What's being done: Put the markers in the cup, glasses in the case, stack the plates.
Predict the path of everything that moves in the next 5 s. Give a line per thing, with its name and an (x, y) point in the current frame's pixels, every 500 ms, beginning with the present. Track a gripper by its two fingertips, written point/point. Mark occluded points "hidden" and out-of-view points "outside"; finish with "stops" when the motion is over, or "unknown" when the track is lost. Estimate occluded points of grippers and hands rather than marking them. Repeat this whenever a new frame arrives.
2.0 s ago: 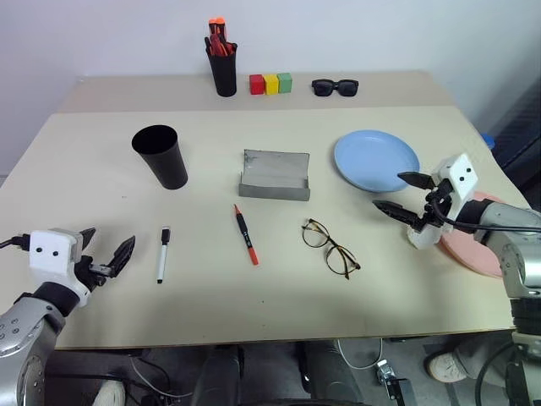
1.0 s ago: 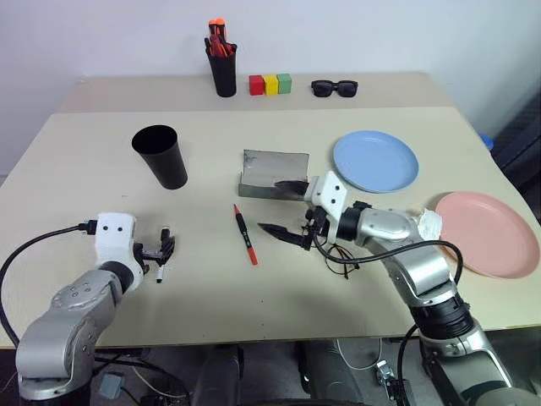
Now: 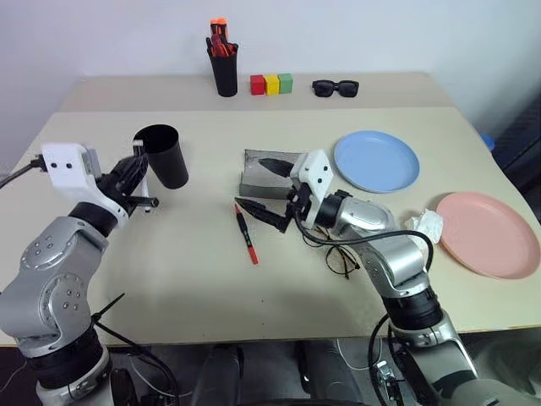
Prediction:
white marker with black cap: (142, 176) (125, 108) (145, 119) hidden (167, 156) (167, 156) (167, 156) (167, 156) (167, 156) hidden hidden
red and black marker: (246, 234) (246, 234) (246, 234) (246, 234) (246, 234) (243, 234) (215, 190) (152, 112) (145, 106) hidden (155, 149)
left gripper: (138, 155)/(146, 156) (116, 81)/(123, 79) (134, 94)/(147, 92) (133, 110)/(165, 107) (191, 185)/(219, 184) (227, 215)/(239, 213) (214, 172)/(221, 169) (146, 92)/(152, 90) (135, 82)/(141, 81) (132, 90)/(166, 90) (250, 175)/(270, 203)
right gripper: (258, 161)/(234, 198) (240, 118)/(208, 149) (237, 126)/(206, 159) (237, 138)/(208, 174) (266, 168)/(248, 210) (275, 182)/(262, 228) (270, 179)/(255, 224) (248, 142)/(225, 182) (243, 140)/(216, 174) (243, 142)/(216, 177) (317, 179)/(297, 215)

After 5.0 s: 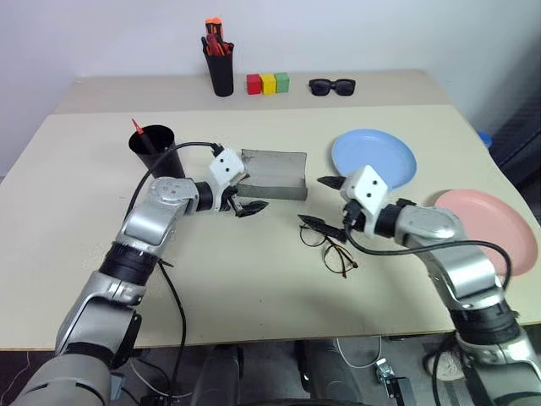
gray glasses case: (275, 175) (267, 175) (260, 190) (254, 210) (252, 218) stops
tortoiseshell eyeglasses: (330, 248) (330, 248) (330, 248) (330, 248) (333, 245) (334, 245) (332, 240) (328, 217) (266, 214) (252, 224) (252, 224)
left gripper: (250, 175)/(270, 203) (265, 185)/(270, 192) (255, 195)/(260, 210) (245, 207)/(249, 234) (219, 220)/(230, 247) (194, 244)/(211, 269) (230, 245)/(245, 275) (210, 234)/(229, 260) (178, 236)/(199, 258) (190, 215)/(206, 230) (232, 180)/(238, 185)
right gripper: (317, 179)/(297, 215) (341, 189)/(315, 222) (341, 204)/(323, 229) (339, 224)/(328, 239) (331, 229)/(327, 237) (328, 216)/(318, 233) (342, 227)/(329, 245) (330, 213)/(324, 220) (266, 212)/(263, 217) (262, 205)/(262, 224) (295, 194)/(289, 224)

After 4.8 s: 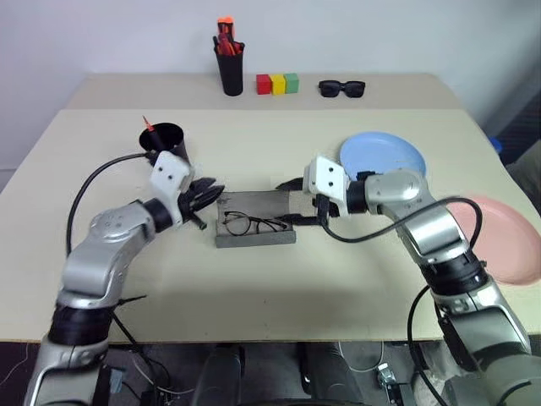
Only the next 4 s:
gray glasses case: (249, 220) (249, 220) (249, 236) (249, 243) stops
blue plate: (376, 161) (376, 161) (376, 161) (379, 159) (404, 151) (446, 176) (488, 228) (497, 239) (497, 239)
crumpled white tissue: hidden (423, 228) hidden hidden (423, 228) (425, 229) (428, 231) (450, 214) (487, 206)
left gripper: (216, 179)/(225, 186) (254, 181)/(259, 184) (253, 215)/(257, 224) (249, 221)/(254, 231) (250, 211)/(256, 221) (271, 216)/(277, 227) (302, 227)/(306, 239) (309, 228)/(312, 240) (304, 223)/(308, 236)
right gripper: (276, 188)/(274, 218) (324, 204)/(311, 233) (339, 190)/(324, 214) (352, 180)/(342, 194) (377, 176)/(371, 184) (406, 191)/(395, 204) (434, 217)/(413, 239) (456, 209)/(438, 226) (489, 204)/(476, 215)

